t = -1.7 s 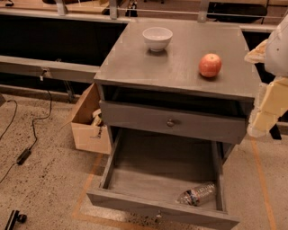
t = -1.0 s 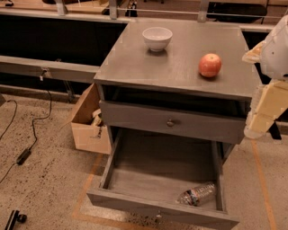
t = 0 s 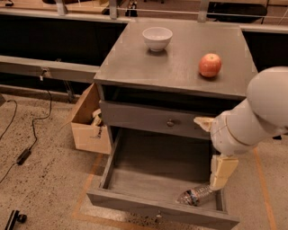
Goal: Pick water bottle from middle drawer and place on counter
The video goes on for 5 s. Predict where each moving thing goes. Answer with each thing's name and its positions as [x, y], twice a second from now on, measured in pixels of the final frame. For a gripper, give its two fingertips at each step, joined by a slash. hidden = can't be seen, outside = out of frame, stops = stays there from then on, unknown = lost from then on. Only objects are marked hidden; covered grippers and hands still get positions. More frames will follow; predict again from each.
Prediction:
robot gripper with yellow fingers: [194, 119]/[215, 188] [177, 135]/[200, 193] [175, 143]/[197, 197] [181, 148]/[202, 200] [187, 153]/[206, 204] [189, 156]/[211, 204] [190, 156]/[213, 201] [188, 160]/[210, 204] [188, 166]/[209, 208] [187, 173]/[206, 208] [187, 179]/[199, 203]

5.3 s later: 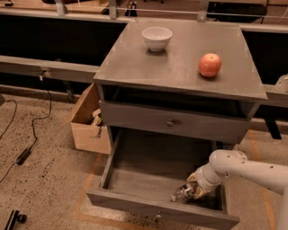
clear plastic water bottle: [191, 190] [191, 182] [196, 177] [201, 164] [211, 136] [221, 101] [228, 73] [236, 75] [243, 76] stops
robot gripper with yellow fingers: [187, 181]/[195, 198] [190, 173]/[196, 191] [197, 166]/[201, 187] [205, 152]/[208, 175] [216, 121]/[219, 147] [226, 87]/[230, 113] [234, 59]/[237, 85] [241, 62]/[242, 86] [248, 66]/[247, 86] [249, 65]/[247, 85] [249, 64]/[248, 84]

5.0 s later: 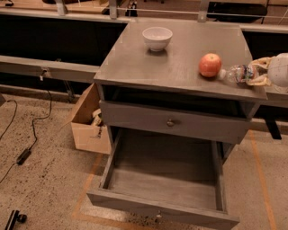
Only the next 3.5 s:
clear plastic water bottle: [243, 74] [246, 60] [243, 46] [231, 39] [216, 40] [211, 44] [209, 47] [211, 44]
robot gripper with yellow fingers: [249, 64]/[248, 84] [253, 50]/[251, 71] [250, 36]/[249, 57] [237, 29]/[235, 49] [220, 31]/[220, 50] [216, 30]/[217, 56] [216, 22]/[220, 63] [219, 18]/[221, 67]

